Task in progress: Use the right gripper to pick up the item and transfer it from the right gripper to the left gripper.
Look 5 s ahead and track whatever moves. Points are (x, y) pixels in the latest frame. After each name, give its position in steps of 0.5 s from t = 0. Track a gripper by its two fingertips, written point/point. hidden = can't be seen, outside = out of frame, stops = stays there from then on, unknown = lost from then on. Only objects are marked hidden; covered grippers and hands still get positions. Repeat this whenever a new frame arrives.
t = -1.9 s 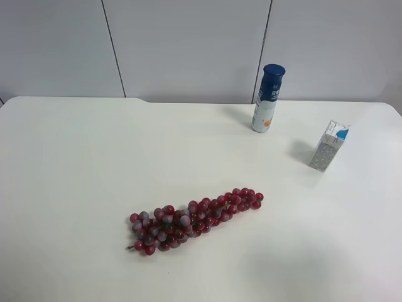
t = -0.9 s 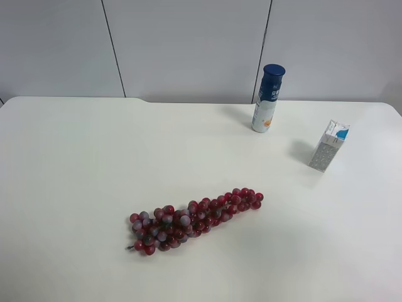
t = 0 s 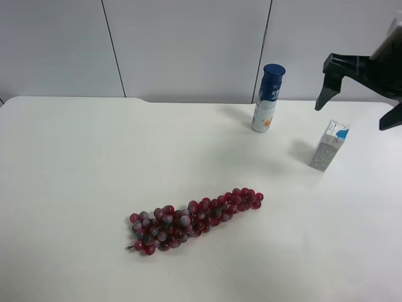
white and blue milk carton: (329, 146) (329, 146) (329, 146) (329, 146) (329, 146) (330, 147) (335, 148) (339, 139) (337, 118) (289, 117) (235, 120)
right gripper: (317, 110)/(381, 130) (327, 114)/(385, 140) (326, 126)/(377, 155) (317, 122)/(364, 149) (314, 133)/(360, 157) (320, 139)/(354, 156) (328, 143)/(348, 152) (333, 135)/(354, 143) (333, 115)/(359, 119) (287, 115)/(311, 113) (237, 119)/(258, 114)

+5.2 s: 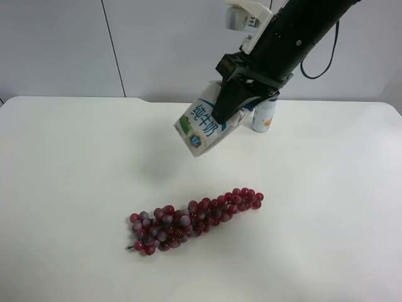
white and blue milk carton: (212, 120) (168, 134) (135, 129) (117, 128) (100, 145) (90, 160) (93, 162) (94, 166) (92, 166) (87, 164) (89, 167)
left gripper: outside outside outside (36, 263)/(24, 212) (59, 248)/(41, 197) (85, 227)/(62, 177) (105, 204)/(80, 158) (101, 191)/(86, 154) (94, 203)/(79, 160) (90, 210)/(73, 169) (88, 208)/(75, 178)
right gripper: (217, 120)/(236, 113) (177, 136)/(195, 127) (150, 132)/(166, 124) (135, 131)/(151, 123) (120, 150)/(136, 138) (111, 166)/(127, 152) (112, 168)/(128, 154) (111, 170)/(128, 156) (111, 170)/(127, 156) (104, 167)/(121, 153) (98, 168)/(126, 151)

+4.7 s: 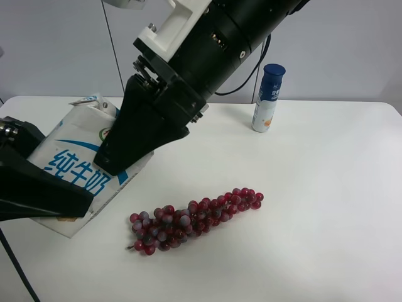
right gripper: (104, 169)/(121, 154) (96, 168)/(131, 148) (115, 172)/(156, 133) (222, 159)/(251, 101) (356, 249)/(357, 153) (396, 287)/(397, 203) outside outside outside outside outside

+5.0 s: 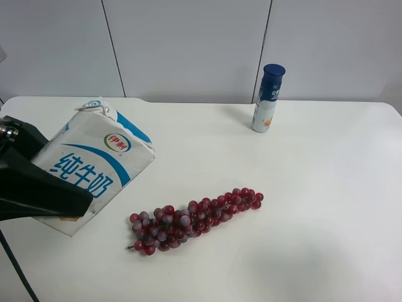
white and blue milk carton: (90, 167) (94, 151) (97, 137) (117, 135) (102, 111) (89, 132) (77, 149) (68, 151) (63, 158) (64, 162) (64, 162)
left gripper: (89, 206)/(75, 177) (94, 189)/(81, 162) (99, 172)/(85, 149) (120, 161)/(107, 145) (111, 130)/(96, 120) (100, 147)/(95, 137) (89, 161)/(92, 150) (78, 163)/(86, 153) (70, 163)/(81, 157) (69, 157)/(85, 156) (51, 139)/(67, 137)

